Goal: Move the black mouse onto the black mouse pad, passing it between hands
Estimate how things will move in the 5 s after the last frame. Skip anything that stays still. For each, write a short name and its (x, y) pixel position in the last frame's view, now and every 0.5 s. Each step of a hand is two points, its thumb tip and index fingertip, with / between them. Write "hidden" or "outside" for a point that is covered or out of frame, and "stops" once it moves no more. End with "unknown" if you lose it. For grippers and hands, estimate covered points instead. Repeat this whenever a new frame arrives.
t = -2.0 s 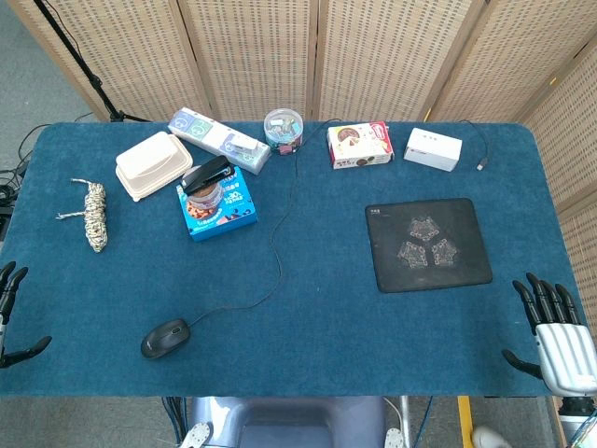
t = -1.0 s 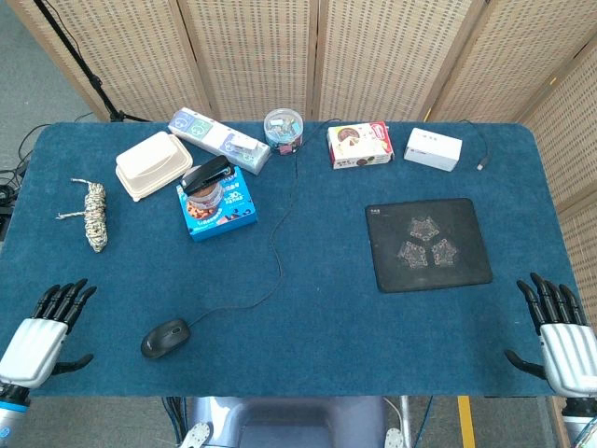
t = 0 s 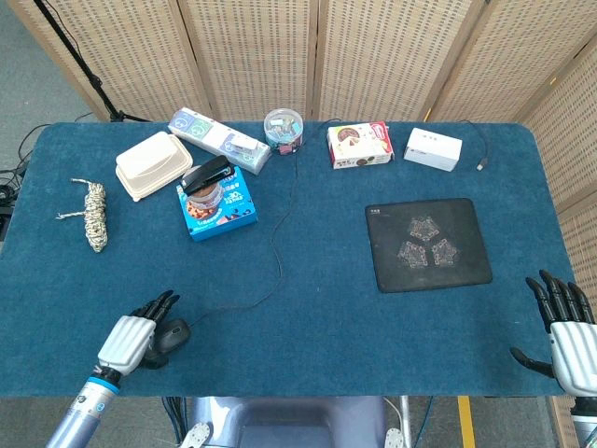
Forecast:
black wired mouse: (165, 338) (165, 338) (166, 335) (180, 325) (216, 307) (267, 303) (295, 305) stops
left robot hand: (167, 360)/(178, 297) (169, 357)/(176, 315) (171, 353)/(175, 315) (183, 343)/(189, 309) (215, 326)/(228, 294) (263, 321)/(284, 290) (290, 322)/(313, 292) (274, 317)/(311, 269) (212, 307)/(237, 251) (120, 303)/(120, 238) (79, 301)/(65, 231)
right robot hand: (511, 348)/(526, 278) (509, 350)/(524, 279) (507, 350)/(522, 280) (506, 351)/(520, 280) (506, 351)/(521, 280) (509, 349)/(525, 278) (512, 347)/(529, 276) (509, 348)/(525, 277) (480, 349)/(488, 279) (414, 350)/(408, 283) (350, 345)/(334, 283)

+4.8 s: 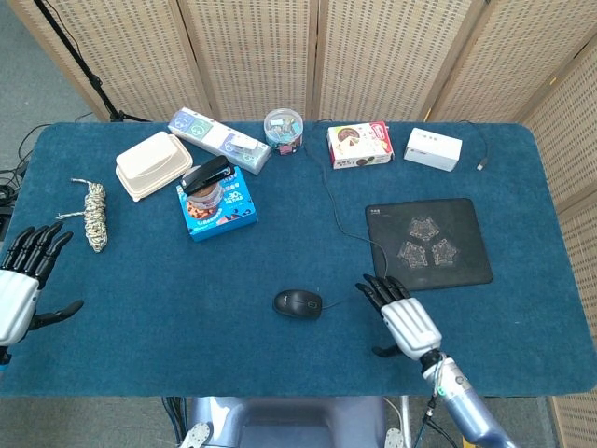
black wired mouse: (298, 303) (298, 303) (298, 305) (299, 307) (301, 299) (348, 255) (404, 252) (420, 268) (409, 277) stops
left robot hand: (82, 302)/(72, 233) (74, 300)/(56, 229) (72, 299)/(53, 227) (71, 298)/(52, 226) (72, 298)/(53, 226) (73, 299)/(55, 227) (79, 301)/(67, 230) (80, 301)/(68, 230) (83, 301)/(73, 231) stops
right robot hand: (373, 349)/(356, 285) (314, 338)/(299, 280) (305, 331)/(295, 283) (297, 325)/(292, 285) (298, 317)/(293, 277) (346, 273)/(337, 233) (402, 270)/(393, 231) (419, 285)/(410, 245) (409, 293)/(401, 254) stops

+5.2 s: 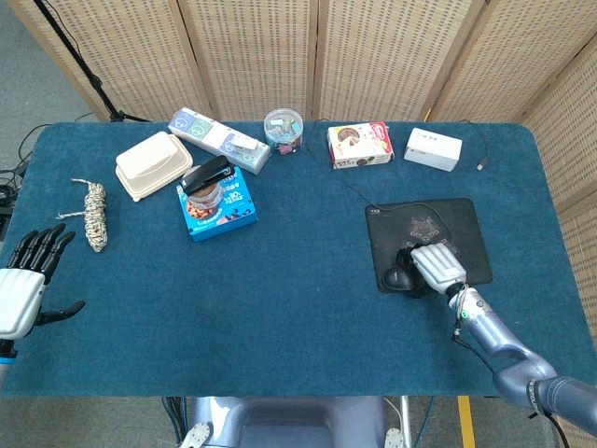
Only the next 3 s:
left robot hand: (84, 303)/(75, 232) (84, 303)/(74, 233) (83, 304)/(73, 233) (83, 303)/(72, 233) (81, 303)/(69, 232) (72, 307)/(56, 236) (63, 310)/(42, 240)
right robot hand: (406, 293)/(398, 255) (407, 290)/(395, 255) (409, 294)/(394, 259) (410, 297)/(394, 259) (409, 294)/(391, 248) (431, 295)/(416, 232) (463, 300)/(454, 235)

